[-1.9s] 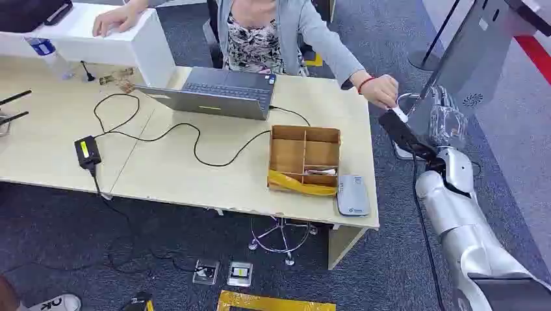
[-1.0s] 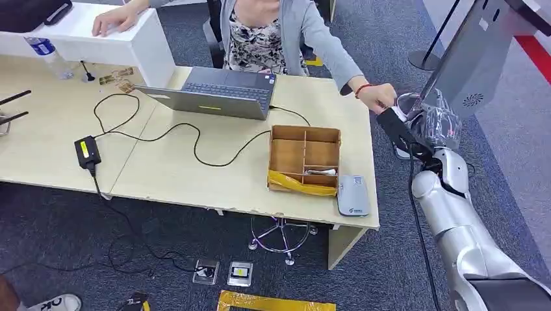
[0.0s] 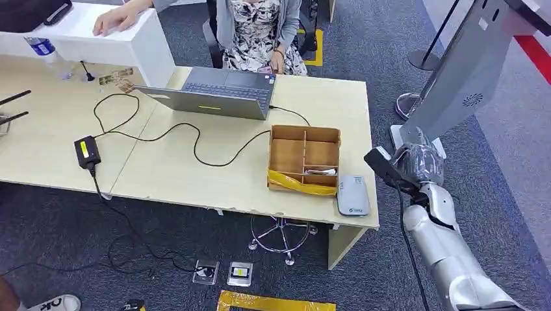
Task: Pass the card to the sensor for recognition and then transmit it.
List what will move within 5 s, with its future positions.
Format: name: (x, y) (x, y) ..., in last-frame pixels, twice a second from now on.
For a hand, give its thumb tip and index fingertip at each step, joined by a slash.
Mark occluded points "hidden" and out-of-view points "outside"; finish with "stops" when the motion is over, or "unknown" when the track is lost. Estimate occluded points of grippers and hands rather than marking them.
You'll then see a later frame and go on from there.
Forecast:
small gold card: hidden hidden hidden hidden hidden hidden hidden hidden hidden (340, 85) (329, 91)
robot hand: (399, 160)/(406, 146) (385, 163)/(393, 150) (374, 174)/(381, 161) (363, 185)/(370, 173) (358, 191)/(365, 179) (359, 191)/(366, 178) (369, 151)/(376, 138) (367, 103)/(374, 89) (357, 89)/(364, 75) (350, 86)/(358, 69) (364, 85)/(368, 61)
human hand on the right: (273, 68)/(275, 73) (274, 67)/(275, 73) (273, 67)/(275, 73) (273, 67)/(275, 72) (271, 64)/(273, 70) (269, 63)/(272, 69) (271, 66)/(274, 72) (303, 67)/(307, 73) (344, 76)/(351, 77) (352, 80)/(362, 79) (337, 80)/(346, 82)

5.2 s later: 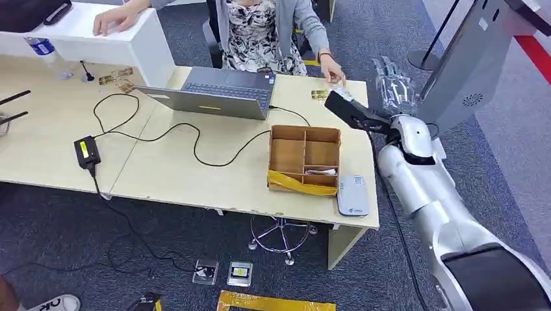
robot hand: (376, 87)/(375, 59) (391, 113)/(396, 85) (397, 131)/(407, 98) (383, 161)/(388, 129) (360, 170)/(366, 136) (349, 171)/(356, 137) (338, 179)/(346, 150) (326, 174)/(334, 149) (318, 172)/(325, 148) (319, 173)/(327, 147) (319, 172)/(327, 155)
human hand on the right: (330, 82)/(338, 85) (282, 62)/(288, 68) (268, 65)/(273, 72) (271, 66)/(277, 73) (271, 66)/(277, 73) (271, 67)/(276, 73) (272, 70)/(276, 75) (271, 70)/(276, 75) (271, 70)/(276, 75) (268, 68)/(273, 74) (265, 68)/(271, 74)

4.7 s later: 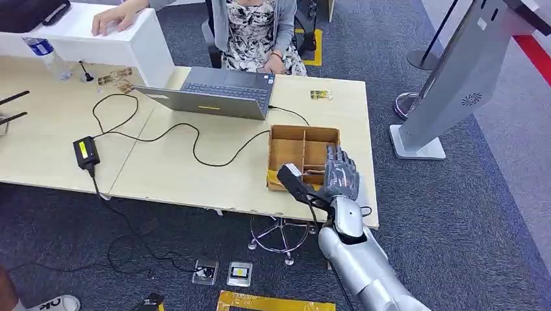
divided cardboard box: (304, 160) (304, 160) (304, 160) (304, 160) (303, 172) stops
robot hand: (321, 173)/(329, 146) (317, 172)/(326, 161) (322, 173)/(332, 153) (320, 176)/(328, 162) (319, 177)/(326, 166) (319, 174)/(325, 162) (343, 119)/(354, 106) (355, 89)/(375, 76) (358, 108)/(365, 86) (355, 126)/(359, 101) (350, 143)/(354, 116)
human hand on the right: (265, 67)/(271, 74) (265, 68)/(271, 74) (270, 68)/(275, 74) (286, 66)/(287, 73) (296, 58)/(296, 67) (291, 69)/(290, 77) (300, 67)/(300, 76) (326, 82)/(325, 89) (306, 80)/(301, 89) (293, 76)/(291, 84) (283, 73)/(284, 79)

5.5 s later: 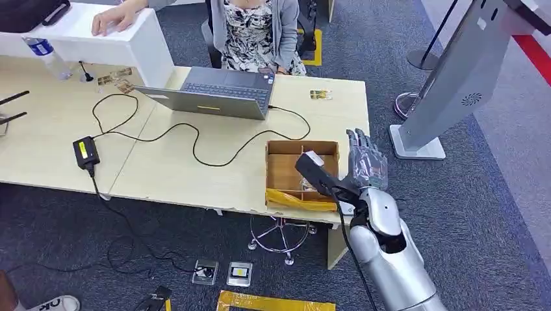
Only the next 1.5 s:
robot hand: (346, 161)/(349, 131) (334, 163)/(339, 134) (325, 160)/(328, 130) (319, 161)/(321, 131)

